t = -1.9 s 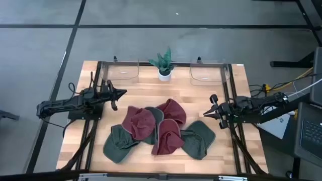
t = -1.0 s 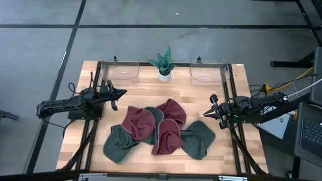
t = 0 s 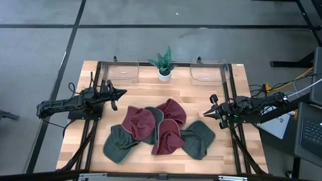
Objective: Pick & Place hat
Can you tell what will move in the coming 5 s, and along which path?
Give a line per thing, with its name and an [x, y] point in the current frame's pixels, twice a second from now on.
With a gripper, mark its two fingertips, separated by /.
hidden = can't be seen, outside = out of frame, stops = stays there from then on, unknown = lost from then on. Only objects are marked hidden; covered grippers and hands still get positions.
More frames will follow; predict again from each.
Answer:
robot's right gripper: [204, 116]/[203, 114] [204, 116]/[203, 114] [204, 116]/[203, 114] [204, 116]/[203, 115] [209, 111]/[209, 110] [203, 110]/[202, 108] [192, 116]/[192, 115] [187, 129]/[186, 128] [184, 130]/[181, 124] [175, 126]/[174, 116] [171, 125]/[172, 118]

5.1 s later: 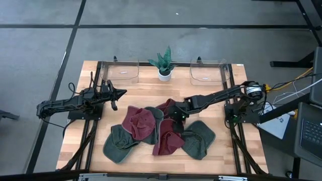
maroon baseball cap: [168, 138] [169, 138] [169, 131] [156, 117] [158, 119] [159, 120] [161, 122] [163, 124] stops
robot's right gripper: [171, 126]/[172, 120] [171, 123]/[171, 123] [172, 116]/[172, 115] [172, 98]/[172, 97] [166, 93]/[166, 92] [172, 109]/[172, 108] [178, 124]/[178, 121] [188, 132]/[185, 124] [181, 125]/[182, 117] [167, 117]/[171, 110] [159, 113]/[165, 107]

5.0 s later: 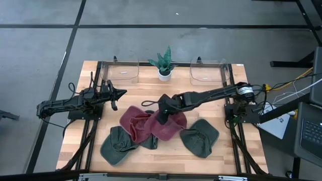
maroon baseball cap: [163, 124] [163, 124] [163, 125] [163, 125] [161, 124] [158, 117] [159, 107] [164, 92] [172, 83] [183, 69] [194, 60]
robot's right gripper: [159, 113]/[165, 107] [160, 114]/[167, 109] [158, 118]/[164, 112] [161, 116]/[162, 115] [157, 115]/[157, 115] [157, 108]/[158, 107] [158, 99]/[158, 99] [166, 84]/[166, 84] [173, 76]/[173, 76] [184, 63]/[185, 63] [198, 53]/[198, 53]

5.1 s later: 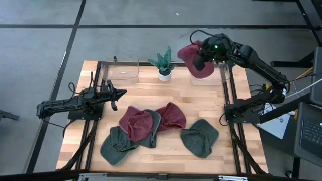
maroon baseball cap: [196, 59] [206, 54] [212, 55] [214, 56] [208, 57] [207, 60] [208, 64] [208, 67] [205, 68] stops
robot's right gripper: [199, 52]/[199, 51] [209, 46]/[209, 46] [217, 47]/[218, 47] [216, 48]/[216, 48] [211, 53]/[211, 53] [212, 55]/[212, 55] [211, 60]/[212, 60] [211, 63]/[212, 62] [209, 64]/[212, 63] [208, 62]/[211, 61] [207, 68]/[210, 68]

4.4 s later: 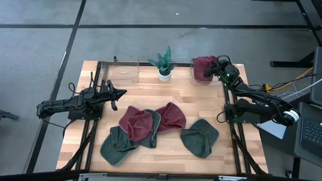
robot's right gripper: [208, 61]/[212, 61] [207, 66]/[210, 66] [203, 83]/[205, 82] [198, 100]/[199, 97] [194, 112]/[195, 109] [185, 117]/[186, 115] [181, 114]/[184, 111] [179, 113]/[184, 109] [176, 116]/[180, 113] [176, 116]/[176, 115] [178, 114]/[178, 114]

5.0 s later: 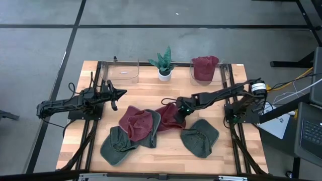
maroon baseball cap: [169, 117] [182, 107] [195, 98] [196, 101] [196, 111] [195, 117] stops
robot's right gripper: [178, 114]/[178, 114] [193, 107]/[193, 107] [200, 88]/[200, 88] [198, 87]/[198, 87] [196, 109]/[196, 108] [198, 126]/[198, 123] [200, 140]/[199, 132] [206, 135]/[209, 127] [209, 133]/[204, 124] [207, 127]/[199, 127] [205, 129]/[197, 129]

